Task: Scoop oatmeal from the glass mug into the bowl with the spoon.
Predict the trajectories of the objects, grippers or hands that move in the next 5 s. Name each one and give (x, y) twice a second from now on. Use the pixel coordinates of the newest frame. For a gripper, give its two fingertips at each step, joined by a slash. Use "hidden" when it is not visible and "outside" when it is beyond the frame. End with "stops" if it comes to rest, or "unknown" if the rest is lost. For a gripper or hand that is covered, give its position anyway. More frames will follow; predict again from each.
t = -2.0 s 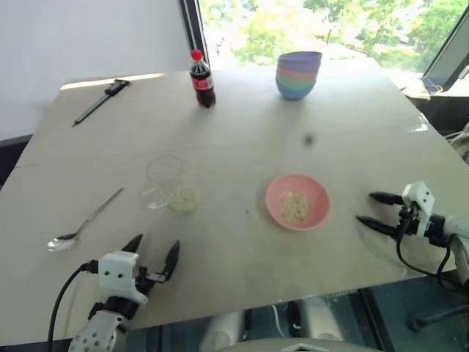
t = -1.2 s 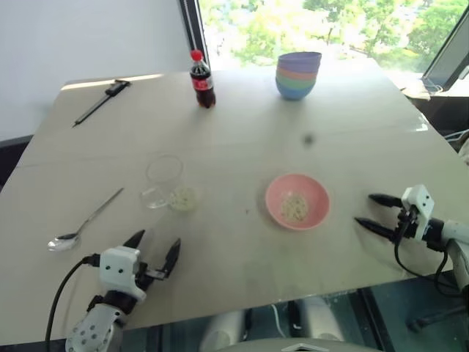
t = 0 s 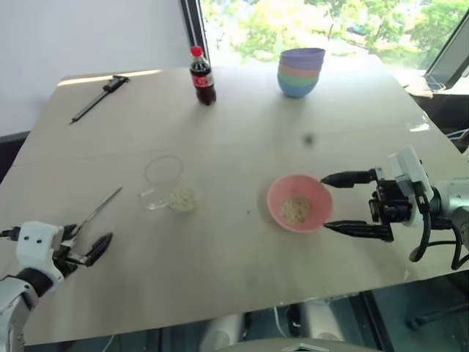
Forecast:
metal spoon: (83, 222) (83, 222) (84, 226) (77, 136) (177, 81) (242, 111) (242, 111) (241, 103) (272, 98) (277, 98) (280, 93)
left gripper: (77, 226)/(112, 233) (69, 216)/(103, 224) (83, 225)/(89, 226) (75, 138)/(82, 140) (171, 83)/(177, 87) (235, 112)/(240, 117) (235, 113)/(240, 118) (166, 77)/(187, 98) (62, 209)/(88, 205) (117, 208)/(138, 208) (129, 197)/(150, 197)
right gripper: (322, 224)/(320, 181) (320, 227)/(318, 185) (320, 214)/(321, 175) (304, 180)/(307, 147) (267, 107)/(279, 93) (235, 84)/(251, 77) (243, 80)/(248, 77) (246, 70)/(251, 67) (278, 70)/(283, 68) (285, 70)/(289, 68) (288, 65)/(292, 63)

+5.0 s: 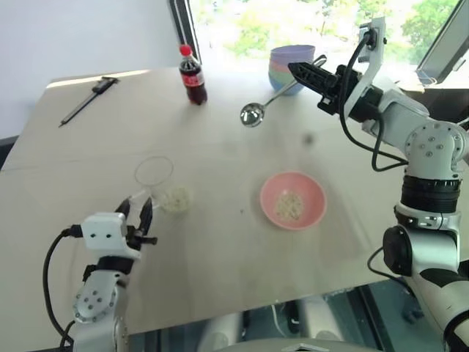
metal spoon: (280, 93) (282, 96) (271, 95) (252, 91) (242, 135) (233, 162) (239, 148) (250, 139) (259, 136) (267, 137) (277, 134)
glass mug with oatmeal: (169, 184) (169, 184) (177, 183) (189, 182) (215, 170) (222, 169) (228, 172) (231, 170) (234, 170) (239, 169) (244, 169)
left gripper: (129, 197)/(150, 197) (130, 190)/(148, 192) (146, 181)/(156, 184) (168, 168)/(173, 171) (195, 149)/(198, 152) (206, 145)/(210, 149) (209, 146)/(213, 150) (214, 144)/(218, 148) (217, 143)/(220, 147) (221, 144)/(224, 147) (224, 147)/(228, 151)
right gripper: (288, 65)/(292, 63) (289, 69)/(294, 67) (278, 66)/(282, 63) (259, 59)/(263, 56) (239, 113)/(242, 109) (224, 146)/(227, 142) (235, 125)/(239, 122) (247, 115)/(250, 113) (258, 111)/(262, 109) (269, 111)/(273, 109) (284, 109)/(288, 107)

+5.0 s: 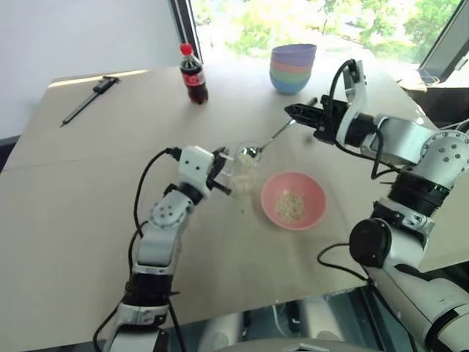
metal spoon: (277, 134) (285, 136) (294, 136) (307, 149) (312, 166) (299, 152) (262, 118) (242, 163) (238, 172) stops
glass mug with oatmeal: (244, 169) (248, 170) (248, 171) (241, 171) (237, 170) (236, 171) (233, 173) (231, 174) stops
left gripper: (224, 147)/(228, 151) (226, 148)/(230, 152) (226, 149)/(230, 153) (222, 149)/(226, 152) (217, 148)/(221, 152) (216, 149)/(220, 153) (214, 153)/(218, 157) (212, 154)/(216, 160) (210, 155)/(215, 162) (207, 159)/(213, 170) (203, 168)/(210, 171)
right gripper: (284, 109)/(288, 107) (297, 111)/(300, 109) (308, 112)/(311, 110) (315, 126)/(319, 123) (306, 146)/(309, 141) (295, 129)/(299, 125) (269, 76)/(273, 74) (257, 72)/(265, 70) (266, 68)/(273, 66) (269, 65)/(277, 63) (276, 72)/(283, 70)

